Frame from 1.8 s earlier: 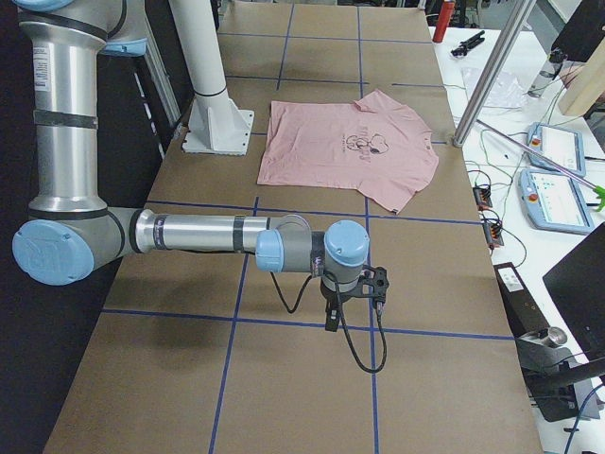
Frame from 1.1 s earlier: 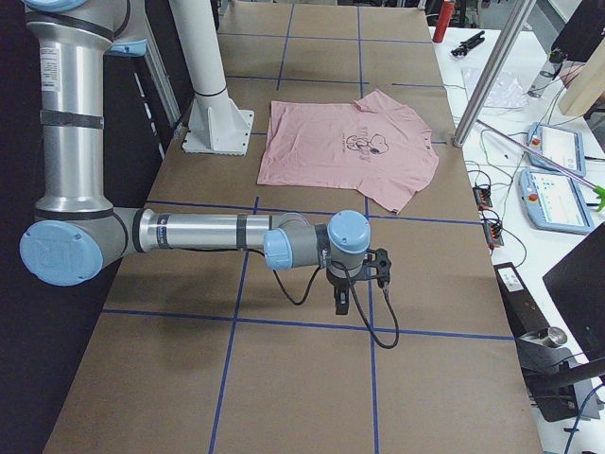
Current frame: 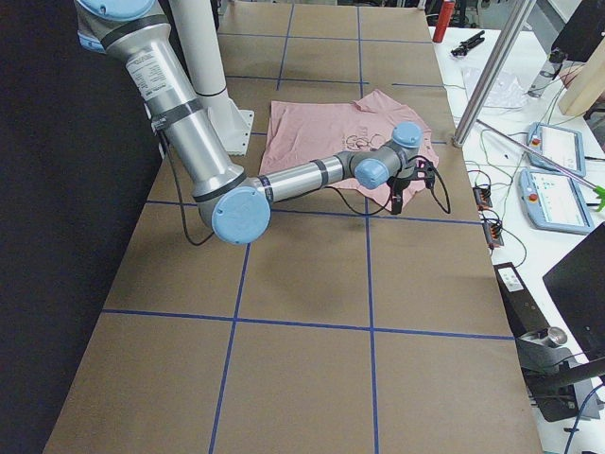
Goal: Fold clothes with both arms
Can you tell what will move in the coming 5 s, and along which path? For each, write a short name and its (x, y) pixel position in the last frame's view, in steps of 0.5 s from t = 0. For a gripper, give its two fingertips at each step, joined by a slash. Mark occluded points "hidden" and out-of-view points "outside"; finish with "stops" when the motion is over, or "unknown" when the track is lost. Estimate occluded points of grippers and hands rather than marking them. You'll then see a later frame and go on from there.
robot's left gripper: outside/(347, 1) outside/(346, 1) outside/(346, 1) outside/(345, 1) outside/(345, 1) outside/(345, 1) outside/(346, 2) (355, 12)/(353, 16) (372, 45)/(370, 51) (379, 71)/(380, 79) (377, 84)/(377, 91)
robot's right gripper: (393, 192)/(394, 213) (403, 196)/(400, 214) (402, 203)/(399, 217) (399, 206)/(396, 217) (398, 207)/(398, 207) (395, 176)/(395, 176) (395, 162)/(395, 164) (397, 149)/(395, 164) (378, 143)/(377, 163) (369, 142)/(368, 163) (368, 144)/(367, 165)

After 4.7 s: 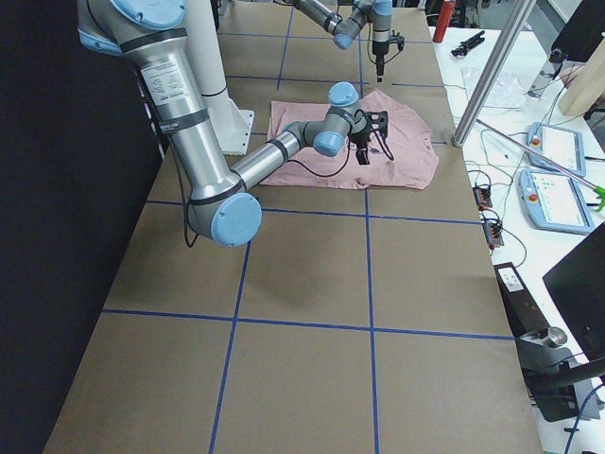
robot's left gripper: (378, 76)/(379, 84) (376, 87)/(377, 94) (376, 91)/(376, 94) (385, 88)/(385, 88) (388, 102)/(388, 102) (398, 112)/(398, 112) (391, 115)/(391, 118) (375, 98)/(377, 104) (358, 86)/(361, 90) stops
robot's right gripper: (368, 142)/(367, 163) (368, 144)/(367, 165) (368, 145)/(367, 166) (368, 145)/(367, 166) (368, 147)/(367, 168) (368, 149)/(367, 170) (368, 149)/(367, 170) (362, 137)/(357, 159) (306, 133)/(296, 150) (267, 150)/(257, 161) (266, 163)/(256, 173)

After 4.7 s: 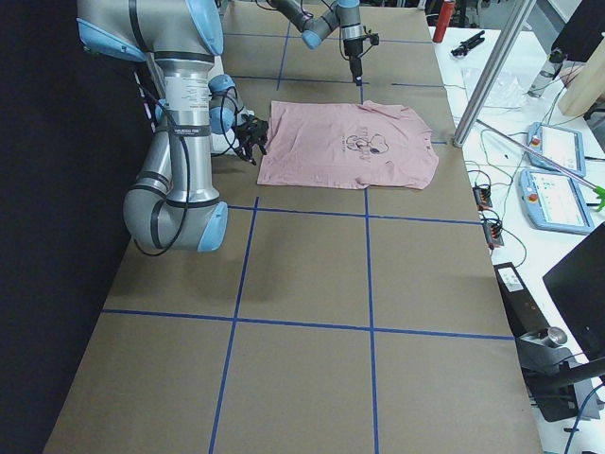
robot's left gripper: (356, 84)/(359, 88) (356, 84)/(359, 88) (355, 85)/(358, 89) (355, 85)/(358, 89) (356, 85)/(359, 89) (356, 85)/(360, 89) (344, 87)/(350, 92) (297, 94)/(303, 102) (277, 99)/(283, 107) (270, 101)/(275, 109) (272, 105)/(272, 105)
robot's right gripper: (265, 156)/(256, 166) (267, 167)/(257, 177) (269, 173)/(258, 183) (269, 177)/(258, 186) (267, 181)/(261, 186) (263, 180)/(263, 181) (264, 172)/(264, 172) (264, 169)/(264, 169) (265, 169)/(265, 169) stops

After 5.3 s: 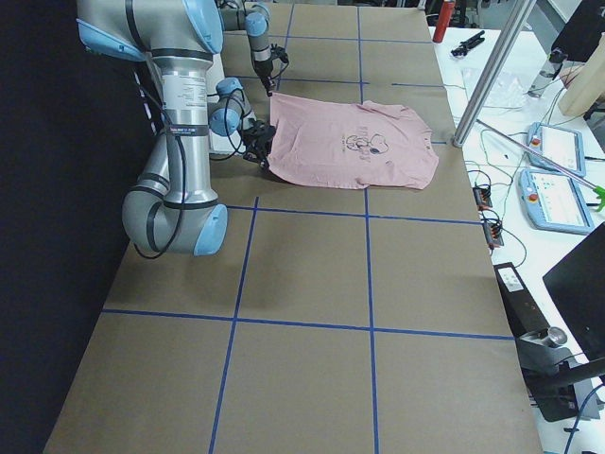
pink T-shirt: (348, 144) (338, 143) (342, 143) (354, 143) (364, 144) (366, 144) stops
robot's left gripper: (270, 96)/(270, 97) (261, 86)/(261, 86) (304, 78)/(304, 78) (346, 83)/(347, 83) (362, 82)/(362, 82) (373, 88)/(373, 88) (381, 92)/(381, 93) (384, 91)/(385, 91) (387, 91)/(387, 92) (390, 97)/(390, 97) (391, 100)/(392, 100)
robot's right gripper: (267, 167)/(267, 167) (252, 158)/(252, 158) (295, 148)/(295, 148) (344, 151)/(344, 152) (374, 159)/(374, 159) (389, 162)/(389, 163) (399, 170)/(399, 170) (402, 175)/(402, 176) (404, 180)/(403, 180) (400, 183)/(400, 183) (401, 184)/(400, 184)

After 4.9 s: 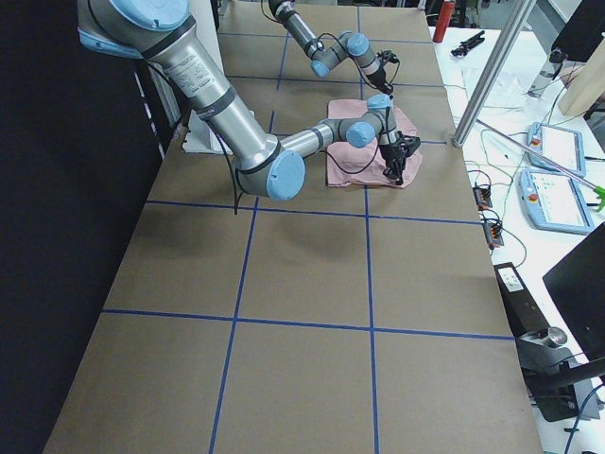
pink T-shirt: (371, 145) (371, 145) (371, 145) (371, 145) (371, 145) (371, 145) (364, 147) (351, 150) (337, 154) (325, 157) (313, 158)
robot's left gripper: (391, 100)/(391, 100) (393, 98)/(397, 99) (389, 88)/(393, 89) (390, 84)/(393, 84) (391, 83)/(394, 83) (391, 83)/(395, 83) (391, 82)/(395, 83) (392, 81)/(396, 82) (392, 80)/(395, 80) (376, 79)/(380, 78) (355, 81)/(358, 81)
robot's right gripper: (400, 184)/(400, 185) (406, 171)/(398, 182) (385, 155)/(374, 172) (358, 162)/(347, 176) (341, 173)/(331, 184) (335, 176)/(326, 187) (331, 182)/(329, 184) (329, 180)/(329, 180) (293, 165)/(293, 165) (235, 151)/(235, 151) (237, 149)/(228, 156)

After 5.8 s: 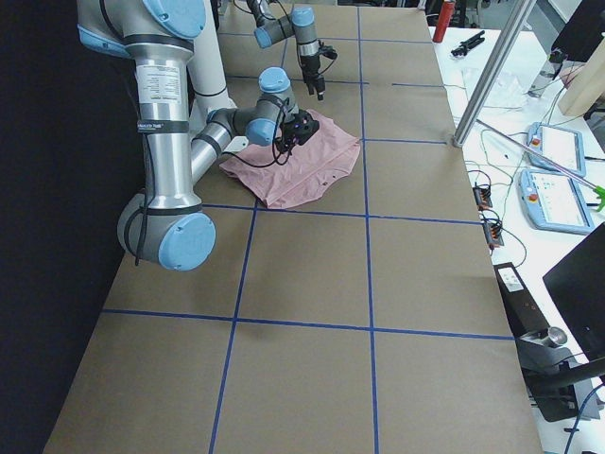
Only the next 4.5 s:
pink T-shirt: (295, 161) (295, 161) (295, 161) (295, 161) (303, 157) (321, 148) (339, 138) (342, 136) (345, 133) (347, 131)
robot's left gripper: (313, 95)/(322, 101) (303, 106)/(310, 113) (305, 109)/(311, 115) (307, 110)/(311, 114) (310, 112)/(310, 112) (335, 99)/(335, 99) (383, 98)/(383, 98) (400, 91)/(401, 92) (390, 83)/(394, 85) (389, 83)/(393, 85)
robot's right gripper: (307, 137)/(290, 154) (321, 133)/(303, 151) (322, 134)/(305, 152) (323, 135)/(306, 152) (323, 135)/(306, 153) (322, 135)/(305, 152) (323, 132)/(306, 150) (316, 124)/(301, 141) (301, 127)/(288, 142) (302, 136)/(291, 148)

